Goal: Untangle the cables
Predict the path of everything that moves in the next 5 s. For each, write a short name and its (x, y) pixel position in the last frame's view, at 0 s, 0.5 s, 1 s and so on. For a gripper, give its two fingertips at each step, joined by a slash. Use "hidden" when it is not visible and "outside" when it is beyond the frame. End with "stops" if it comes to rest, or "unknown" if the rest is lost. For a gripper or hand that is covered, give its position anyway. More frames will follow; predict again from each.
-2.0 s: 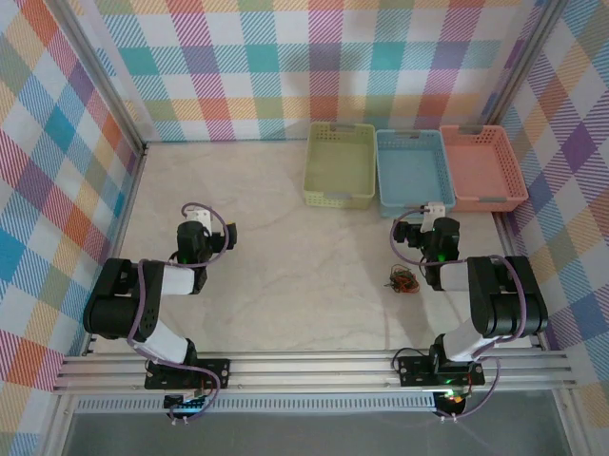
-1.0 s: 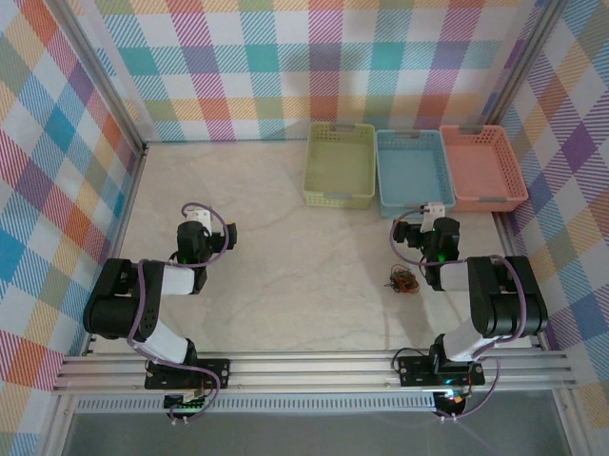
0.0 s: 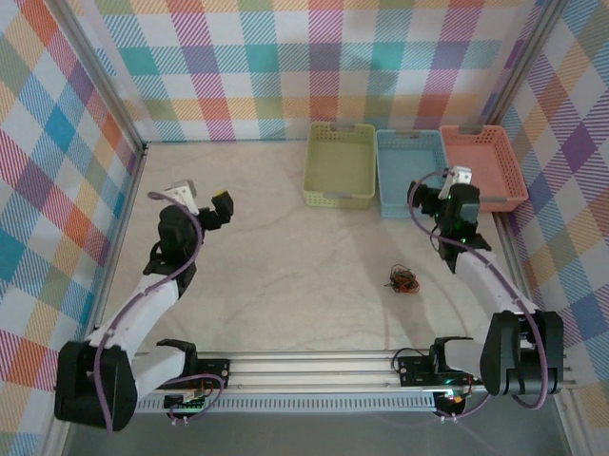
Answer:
green basket: (340, 164) (340, 164) (340, 164) (340, 164) (331, 164) (305, 165) (288, 166) (277, 166) stops
blue basket: (414, 173) (414, 173) (414, 173) (414, 173) (402, 169) (377, 170) (360, 169) (348, 169) stops
pink basket: (482, 168) (482, 168) (482, 168) (482, 168) (472, 170) (446, 165) (427, 161) (416, 161) stops
robot's left gripper: (189, 201)/(222, 193) (216, 230)/(239, 214) (219, 233)/(242, 218) (220, 237)/(243, 222) stops
robot's right gripper: (419, 183)/(451, 189) (429, 153)/(456, 163) (435, 154)/(459, 161) (435, 170)/(453, 174) (432, 172)/(434, 172) (405, 169)/(408, 169) (384, 165)/(386, 165) (371, 166)/(383, 166) (386, 172)/(405, 175) (390, 253)/(410, 256) (391, 275)/(410, 278)

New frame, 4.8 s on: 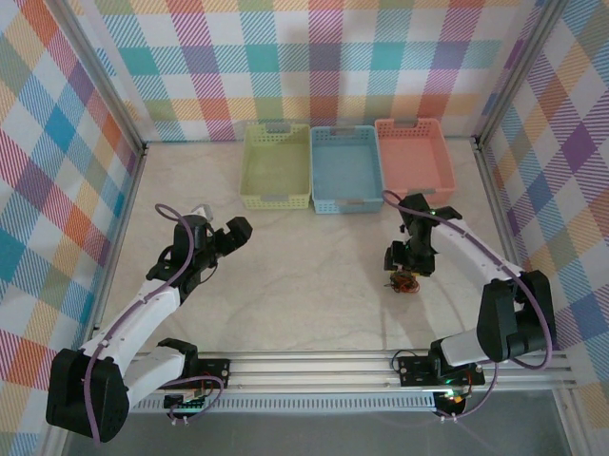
tangled cable bundle: (403, 280) (402, 280) (391, 279) (353, 267) (341, 262) (341, 262) (341, 262) (339, 264) (334, 268) stops
robot's left gripper: (223, 239)/(246, 225) (223, 239)/(246, 224) (223, 237)/(246, 222) (223, 237)/(247, 222) (224, 238)/(247, 223) (225, 239)/(248, 224) (243, 241)/(266, 229) (264, 245)/(285, 236) (265, 245)/(285, 237) (283, 247)/(298, 242) (316, 265)/(324, 264)
robot's right gripper: (391, 269)/(411, 273) (391, 277)/(408, 279) (387, 282)/(393, 282) (325, 266)/(329, 265) (290, 261)/(298, 259) (300, 246)/(314, 241) (333, 234)/(348, 229) (338, 247)/(349, 244) (310, 259)/(317, 256) (340, 238)/(350, 236) (345, 237)/(355, 236)

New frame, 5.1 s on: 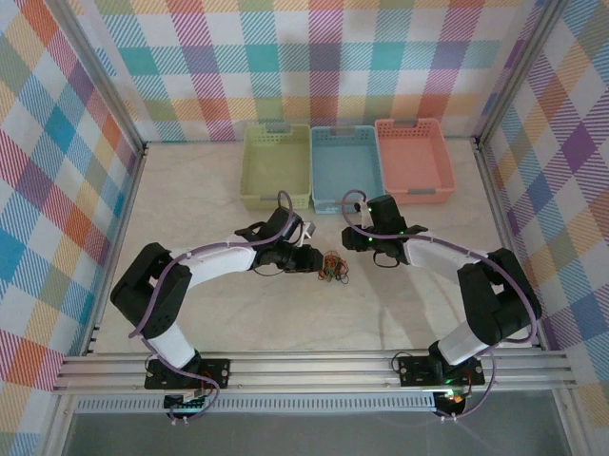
tangled cable bundle: (333, 268) (333, 268) (333, 268) (330, 266) (317, 267) (313, 266) (313, 266) (303, 271) (300, 258) stops
robot's left gripper: (314, 267)/(322, 266) (314, 273)/(321, 273) (318, 272)/(321, 272) (316, 264)/(316, 264) (312, 254)/(312, 254) (311, 250)/(311, 250) (311, 248)/(311, 248) (303, 245)/(303, 245) (300, 243)/(300, 243) (304, 247)/(304, 247) (305, 248)/(305, 248)
robot's right gripper: (345, 237)/(355, 236) (345, 238)/(355, 237) (344, 237)/(354, 236) (344, 238)/(354, 237) (328, 240)/(337, 236) (320, 246)/(327, 240) (313, 252)/(321, 243) (308, 251)/(316, 245) (321, 254)/(331, 245) (304, 265)/(310, 249) (298, 255)/(303, 241)

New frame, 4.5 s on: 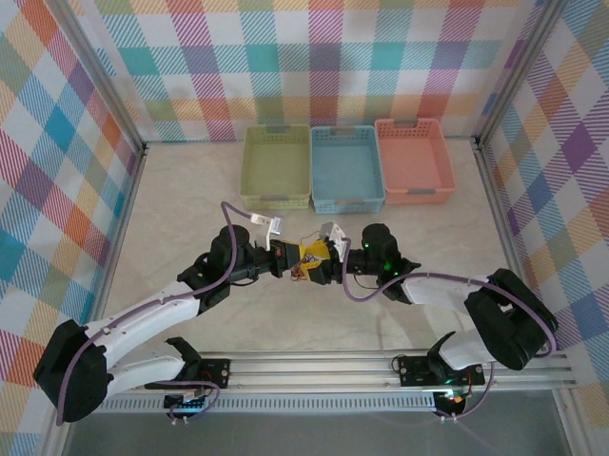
tangled cable bundle: (302, 265) (302, 261) (303, 257) (303, 252) (303, 244) (309, 261) (314, 270) stops
robot's left gripper: (304, 248)/(305, 248) (305, 248)/(305, 248) (302, 245)/(302, 245) (278, 219)/(278, 219) (235, 191)/(235, 191) (247, 197)/(247, 197) (217, 243)/(218, 243) (217, 263)/(247, 261) (280, 259)/(301, 262) (290, 237)/(311, 246) (287, 237)/(305, 254)
robot's right gripper: (302, 266)/(308, 251) (298, 254)/(303, 240) (296, 250)/(302, 240) (301, 248)/(309, 238) (305, 249)/(315, 238) (306, 248)/(317, 238) (308, 247)/(318, 237) (310, 247)/(312, 245) stops

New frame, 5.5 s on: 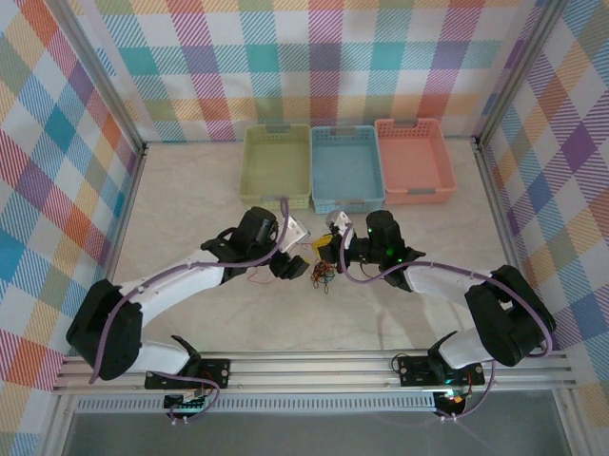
tangled cable bundle: (317, 272) (317, 273) (318, 273) (321, 274) (298, 253) (308, 271) (302, 262) (300, 260) (300, 266) (305, 271) (307, 274)
robot's left gripper: (291, 241)/(306, 261) (299, 233)/(311, 250) (307, 241)/(307, 241) (304, 241)/(304, 241) (305, 229)/(306, 229) (303, 233)/(303, 233) (303, 236)/(304, 236) (296, 230)/(297, 230) (296, 231)/(296, 232) (302, 237)/(302, 237) (304, 240)/(304, 240)
robot's right gripper: (313, 247)/(313, 246) (312, 247)/(313, 247) (313, 247)/(313, 247) (312, 249)/(315, 243) (311, 245)/(317, 235) (310, 243)/(317, 233) (305, 252)/(311, 241) (309, 256)/(316, 242) (302, 265)/(306, 250) (300, 265)/(304, 250) (296, 262)/(298, 253)

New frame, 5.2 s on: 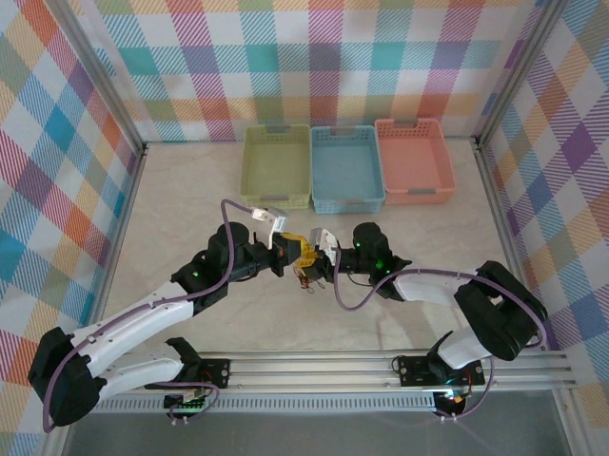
tangled cable bundle: (306, 274) (299, 266) (287, 259) (282, 248) (281, 248) (283, 251) (286, 269) (289, 286) (291, 294) stops
robot's left gripper: (305, 240)/(305, 241) (299, 234)/(299, 234) (267, 209)/(267, 209) (228, 202)/(228, 202) (205, 202)/(205, 202) (193, 205)/(194, 205) (221, 239)/(222, 239) (220, 248)/(220, 248) (205, 257)/(236, 252) (220, 261)/(247, 258) (251, 269)/(276, 268)
robot's right gripper: (296, 263)/(297, 256) (293, 259)/(294, 255) (284, 252)/(286, 246) (282, 250)/(285, 242) (287, 251)/(293, 240) (291, 256)/(300, 241) (301, 260)/(310, 245) (292, 268)/(297, 256) (290, 277)/(295, 265) (287, 280)/(291, 273) (294, 273)/(294, 272)

